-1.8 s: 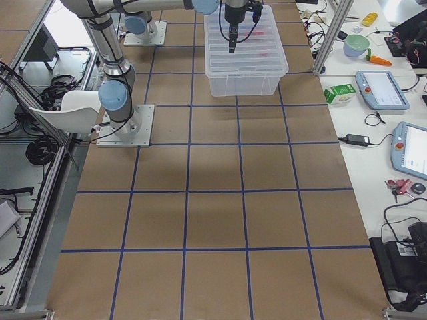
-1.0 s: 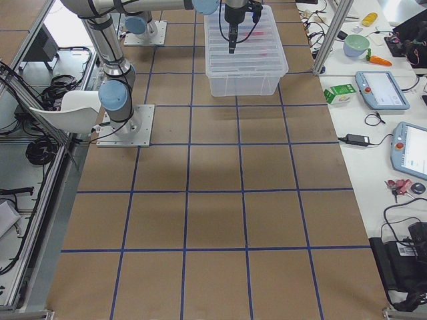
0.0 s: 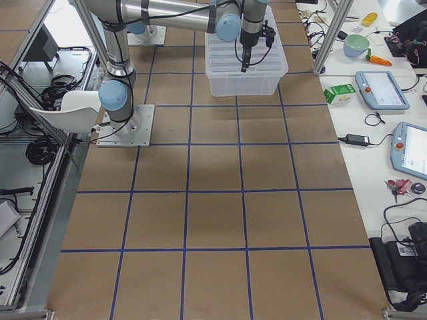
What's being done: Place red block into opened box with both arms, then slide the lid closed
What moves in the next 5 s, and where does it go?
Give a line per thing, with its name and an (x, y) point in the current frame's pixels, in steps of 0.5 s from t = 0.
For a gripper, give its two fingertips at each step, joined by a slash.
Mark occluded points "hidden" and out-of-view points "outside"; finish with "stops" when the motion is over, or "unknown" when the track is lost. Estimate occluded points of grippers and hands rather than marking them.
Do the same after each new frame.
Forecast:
clear plastic box lid: (243, 39) (243, 39) (243, 39) (244, 41) (244, 44) (246, 51) (246, 57) (247, 62) (247, 67) stops
robot's left gripper: outside outside outside outside outside outside outside outside outside outside/(233, 4) (235, 5)/(232, 12)
robot's right gripper: (243, 56)/(242, 70) (241, 67)/(240, 80) (238, 71)/(237, 84) (242, 74)/(241, 87) (244, 79)/(243, 92) (247, 87)/(244, 100) (247, 92)/(245, 105) (248, 99)/(248, 113) (247, 106)/(248, 120) (248, 105)/(248, 120) (247, 83)/(249, 98)

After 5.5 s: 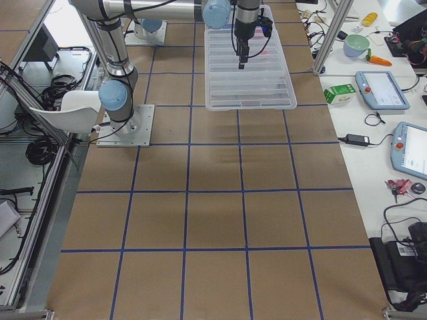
robot's left gripper: (232, 10)/(230, 15) (232, 9)/(231, 11) outside outside (236, 11)/(235, 15) (230, 25)/(230, 28) (225, 33)/(225, 36) (224, 35)/(224, 39) (229, 26)/(229, 34) (232, 8)/(233, 16) outside
robot's right gripper: (239, 56)/(242, 69) (233, 51)/(235, 64) (232, 51)/(234, 63) (232, 50)/(234, 62) (232, 49)/(234, 61) (231, 48)/(233, 61) (231, 49)/(233, 61) (233, 52)/(234, 65) (234, 66)/(233, 80) (236, 78)/(235, 92) (243, 101)/(245, 116)

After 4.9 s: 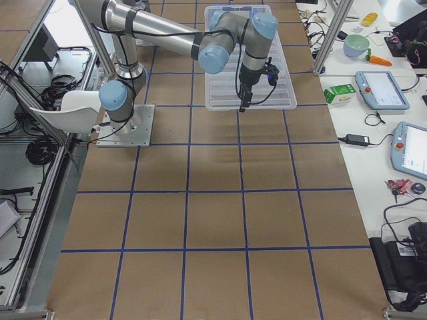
clear plastic box lid: (247, 68) (247, 68) (247, 68) (247, 68) (247, 67) (247, 65) (246, 60) (245, 55) (244, 50) (243, 46) (243, 41)
robot's left gripper: outside/(232, 1) outside outside outside stops
robot's right gripper: (240, 94)/(240, 109) (247, 108)/(250, 123) (246, 112)/(249, 126) (244, 113)/(247, 128) (243, 112)/(246, 127) (242, 110)/(245, 125) (242, 105)/(245, 120) (242, 97)/(245, 111) (240, 89)/(243, 102) (239, 82)/(241, 95) (238, 77)/(240, 89)

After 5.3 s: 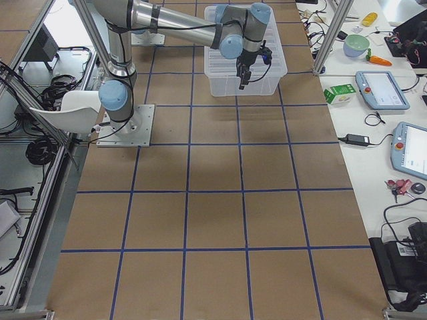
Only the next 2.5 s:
robot's right gripper: (239, 75)/(241, 88) (237, 60)/(239, 72) (231, 47)/(230, 60) stops

